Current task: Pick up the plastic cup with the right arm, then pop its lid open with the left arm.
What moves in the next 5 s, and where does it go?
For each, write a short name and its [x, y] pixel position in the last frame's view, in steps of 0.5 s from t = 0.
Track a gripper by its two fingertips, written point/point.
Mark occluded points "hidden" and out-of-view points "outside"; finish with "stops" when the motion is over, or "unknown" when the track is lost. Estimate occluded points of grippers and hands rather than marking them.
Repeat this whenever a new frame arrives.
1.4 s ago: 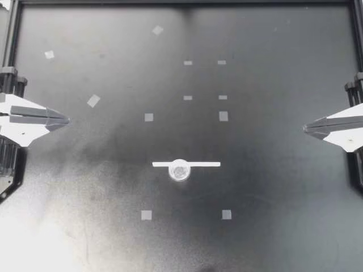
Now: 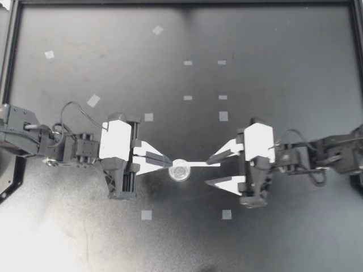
clear plastic cup: [179, 171] [179, 171] [179, 171] [179, 172] [179, 175] [179, 178] [184, 174] [192, 166] [198, 159] [194, 154] [192, 146]
clear plastic lid: [179, 169] [179, 169] [179, 169] [178, 171] [176, 173] [173, 176] [179, 173] [189, 165] [197, 157] [193, 152] [191, 161]
left gripper: [172, 162]/[172, 165] [174, 164]/[173, 168] [175, 167]/[174, 170] [175, 169]/[174, 172] [174, 170]/[173, 173] [173, 171]/[172, 174] [171, 164]/[170, 170] [168, 150]/[167, 161] [166, 140]/[167, 155] [173, 143]/[174, 159] [179, 148]/[179, 166]
right gripper: [206, 163]/[205, 182] [199, 163]/[197, 183] [191, 163]/[189, 185] [185, 163]/[183, 187] [182, 165]/[180, 190] [179, 168]/[177, 192] [182, 163]/[181, 187] [189, 155]/[188, 177] [193, 148]/[193, 168] [188, 143]/[187, 164] [187, 136]/[186, 156]

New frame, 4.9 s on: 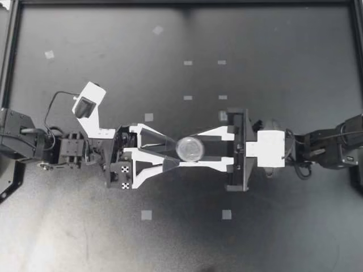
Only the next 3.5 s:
clear plastic cup: [190, 150] [195, 141] [198, 152] [199, 159] stops
clear plastic lid: [190, 148] [190, 199] [188, 216] stops
left gripper: [178, 145]/[180, 163] [176, 149]/[173, 174] [172, 144]/[170, 175] stops
right gripper: [184, 140]/[183, 160] [192, 133]/[191, 153] [194, 143]/[193, 165] [194, 150]/[193, 173] stops

